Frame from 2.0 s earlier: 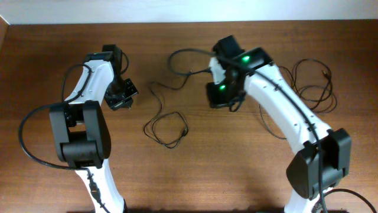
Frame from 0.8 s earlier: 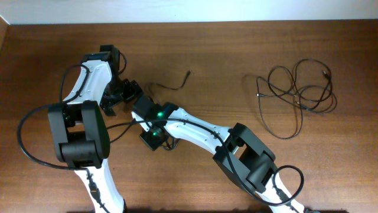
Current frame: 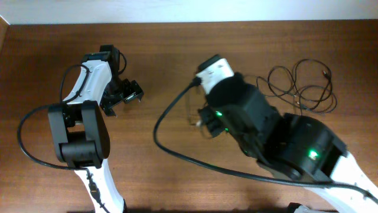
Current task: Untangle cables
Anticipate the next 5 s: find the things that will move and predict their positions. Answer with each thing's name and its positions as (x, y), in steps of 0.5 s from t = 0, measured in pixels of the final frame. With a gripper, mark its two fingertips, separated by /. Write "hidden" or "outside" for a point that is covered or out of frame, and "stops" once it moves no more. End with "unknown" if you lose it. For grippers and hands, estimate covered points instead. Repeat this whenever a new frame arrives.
short thin black cable: (201, 120) hidden (271, 105) (276, 107) (279, 108) stops
robot's right gripper: (210, 88)/(210, 88) (269, 55)/(269, 55) (290, 86)/(290, 86) (272, 86)/(297, 95) (279, 76)/(305, 83) stops

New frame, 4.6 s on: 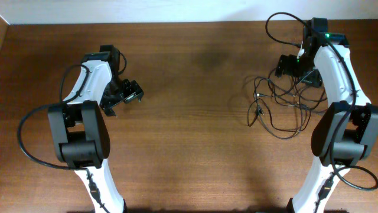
robot's left gripper: (117, 115)/(140, 101) (117, 115)/(140, 101) (124, 106)/(148, 93) (129, 87)/(160, 76) (130, 109)/(158, 102) (132, 128)/(157, 122) (126, 146)/(150, 139) (115, 140)/(142, 136) (109, 130)/(141, 130) stops

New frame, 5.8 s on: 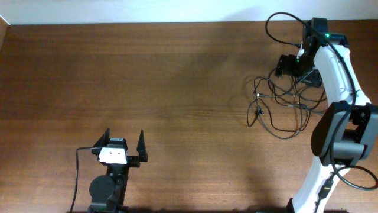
robot's right gripper: (279, 75)/(305, 83) (285, 65)/(313, 74) (333, 45)/(374, 58) (372, 86)/outside (376, 104)/outside (321, 142)/(361, 153) (297, 158)/(331, 168) (293, 159)/(325, 168) (302, 128)/(335, 136) (316, 118)/(352, 123) (289, 126)/(318, 132)

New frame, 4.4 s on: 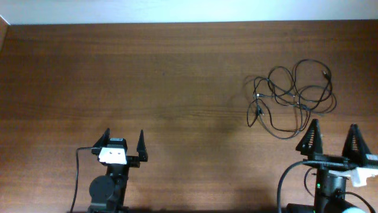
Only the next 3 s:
robot's right gripper: (318, 120)/(355, 125) (290, 126)/(318, 132) (289, 126)/(318, 132) (281, 129)/(314, 128) stops

